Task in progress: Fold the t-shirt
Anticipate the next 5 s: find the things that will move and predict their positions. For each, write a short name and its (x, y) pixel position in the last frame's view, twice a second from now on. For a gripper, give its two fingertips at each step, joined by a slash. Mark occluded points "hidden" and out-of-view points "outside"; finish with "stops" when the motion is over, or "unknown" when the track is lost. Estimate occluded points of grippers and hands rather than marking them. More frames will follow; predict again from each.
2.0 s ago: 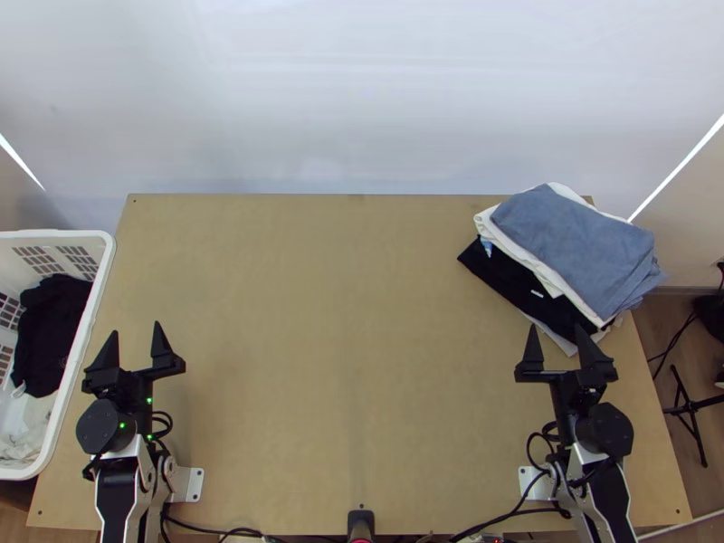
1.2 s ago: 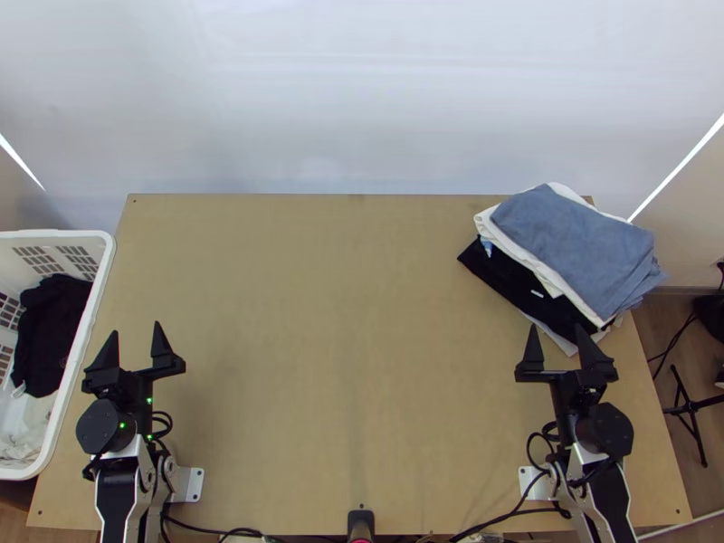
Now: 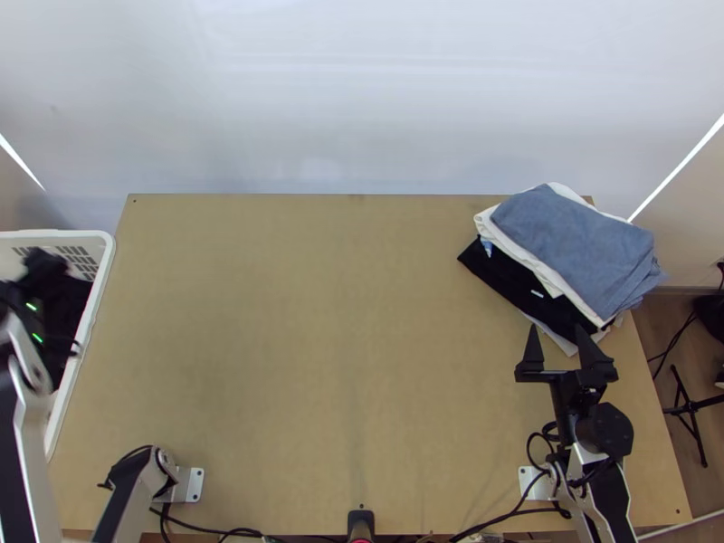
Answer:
black t-shirt with print: (50, 333) (50, 333) (50, 333) (50, 333) (50, 333) (47, 330) (33, 314) (95, 285) (171, 300) (224, 325) (264, 335)
robot's left gripper: (1, 279)/(43, 246) outside/(13, 290) (36, 345)/(62, 323) (51, 355)/(77, 337) (60, 362)/(84, 344) (19, 325)/(19, 324) outside (86, 212)/(87, 212) (254, 300)/(254, 300) (339, 354)/(339, 354) (388, 357)/(401, 370)

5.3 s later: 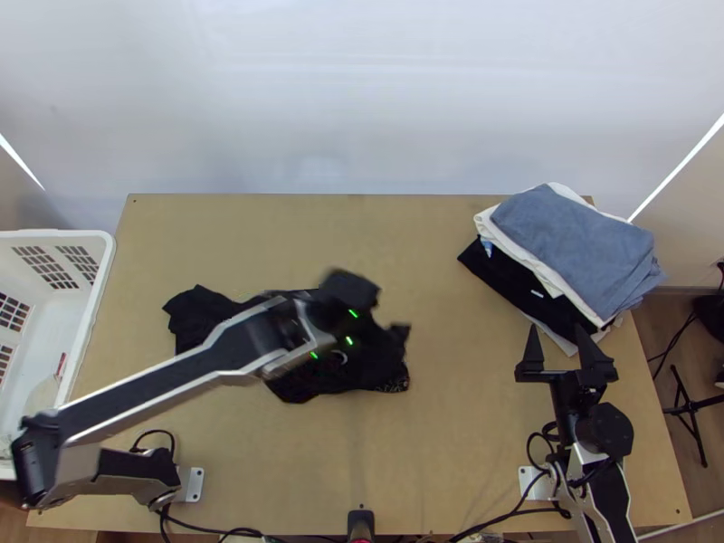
robot's left gripper: (379, 305)/(416, 331) (260, 216)/(303, 228) (127, 234)/(176, 232) (74, 285)/(124, 273) (66, 300)/(116, 285) (73, 308)/(121, 292) (79, 307)/(125, 290) (82, 307)/(127, 289) (82, 302)/(127, 285) (84, 301)/(129, 284) (87, 299)/(132, 283)
robot's right gripper: (528, 324)/(575, 324) (528, 325)/(575, 324) (528, 324)/(575, 324) (525, 325)/(571, 324) (498, 341)/(541, 328) (466, 327)/(506, 302) (350, 381)/(376, 341) (270, 414)/(306, 385) (270, 407)/(302, 385) (284, 393)/(312, 369) (292, 377)/(294, 375)

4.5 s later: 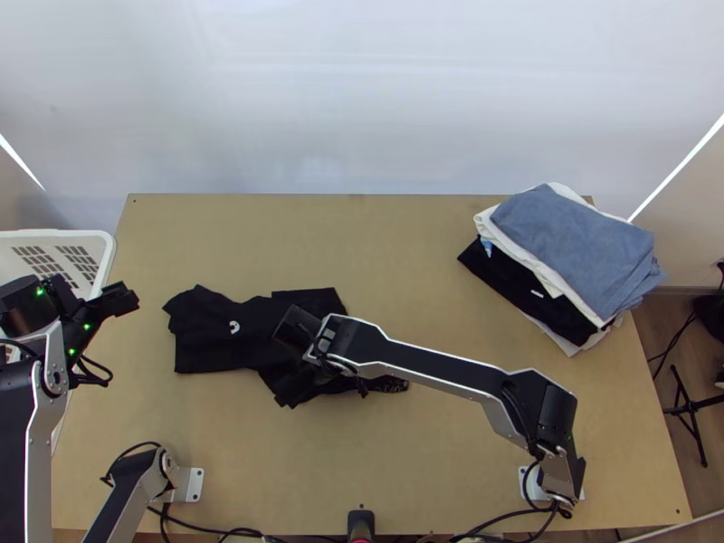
black t-shirt with print: (287, 342) (287, 342) (287, 337) (290, 334) (290, 337) (290, 337) (290, 337) (290, 337) (290, 336) (290, 330) (295, 325)
robot's left gripper: (84, 301)/(129, 284) (87, 299)/(132, 283) (89, 295)/(133, 279) (97, 286)/(141, 271) (100, 282)/(144, 267) (99, 279)/(143, 265) (90, 273)/(135, 258) (87, 268)/(132, 253) (86, 266)/(131, 251) (83, 259)/(129, 244) (85, 255)/(131, 241)
robot's right gripper: (284, 393)/(312, 369) (292, 377)/(294, 375) (309, 337)/(309, 336) (401, 289)/(401, 289) (398, 300)/(431, 291) (362, 270)/(394, 260) (344, 293)/(366, 290) (331, 300)/(349, 297) (328, 307)/(344, 303) (334, 290)/(334, 290) (336, 269)/(337, 269)

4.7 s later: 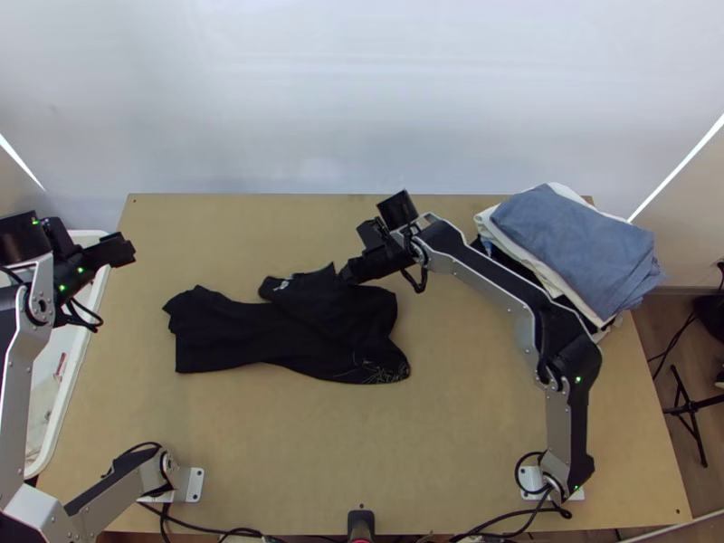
black t-shirt with print: (291, 328) (298, 322) (304, 317) (311, 318) (313, 346) (314, 359) (313, 360) (312, 361) (310, 356) (308, 328) (318, 337)
robot's left gripper: (83, 257)/(128, 242) (98, 261)/(144, 250) (149, 295)/(190, 300) (172, 299)/(210, 305) (186, 288)/(222, 293) (202, 291)/(238, 296) (246, 302)/(275, 305) (253, 308)/(280, 312) (261, 306)/(262, 307) (216, 225)/(216, 225) (208, 319)/(208, 319)
robot's right gripper: (334, 280)/(334, 280) (343, 262)/(344, 262) (366, 248)/(367, 248) (374, 252)/(374, 251) (373, 327)/(373, 326) (378, 367)/(379, 366) (376, 366)/(377, 365) (375, 363)/(376, 363) (375, 361)/(376, 361) (381, 330)/(382, 329) (388, 307)/(389, 307)

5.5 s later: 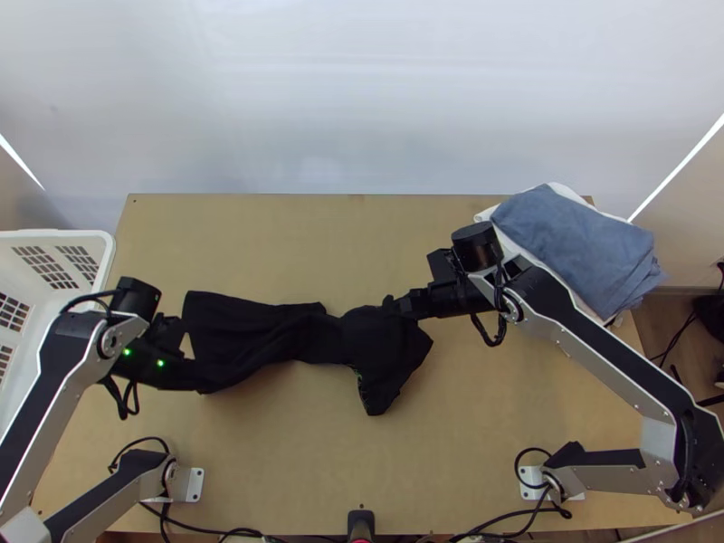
black t-shirt with print: (308, 342) (292, 348) (293, 352) (302, 349) (307, 350) (304, 353) (301, 354) (301, 354) (301, 354) (307, 336) (322, 291)
robot's left gripper: (210, 389)/(210, 389) (225, 416)/(225, 416) (231, 433)/(231, 433) (243, 425)/(243, 425) (240, 378)/(271, 387) (204, 385)/(228, 391) (203, 400)/(217, 406) (216, 406)/(228, 412) (217, 405)/(230, 411) (222, 409)/(227, 412) (213, 309)/(213, 309)
robot's right gripper: (389, 309)/(389, 309) (391, 306)/(392, 306) (414, 298)/(415, 299) (438, 296)/(439, 296) (442, 293)/(443, 293) (439, 295)/(440, 295) (434, 294)/(435, 294) (434, 293)/(434, 293) (434, 294)/(435, 294) (433, 293)/(434, 293) (444, 237)/(445, 237)

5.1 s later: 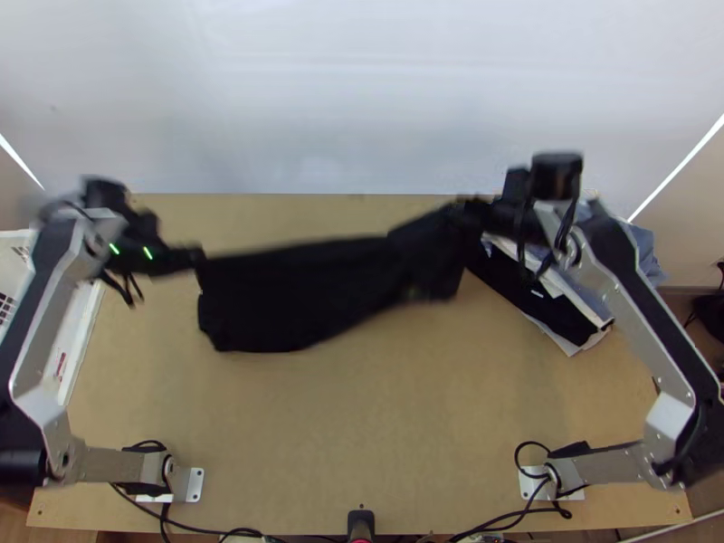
black t-shirt with print: (325, 282) (335, 184) (390, 184) (337, 258) (322, 257) (360, 283) (357, 335) (298, 324) (294, 319) (294, 317) (296, 312)
robot's left gripper: (200, 272)/(200, 272) (120, 133)/(120, 133) outside (22, 167)/(22, 167) (70, 192)/(70, 192) (69, 182)/(69, 182) (86, 190)/(86, 190) (95, 192)/(95, 192) (109, 195)/(109, 195) (113, 192)/(113, 192) (114, 191)/(114, 191)
robot's right gripper: (449, 209)/(450, 210) (500, 88)/(501, 88) (670, 84)/(671, 85) (636, 162)/(637, 163) (520, 206)/(521, 207) (555, 227)/(556, 227) (539, 327)/(539, 326) (440, 320)/(440, 320) (417, 302)/(418, 302) (413, 301)/(419, 301) (417, 276)/(417, 276)

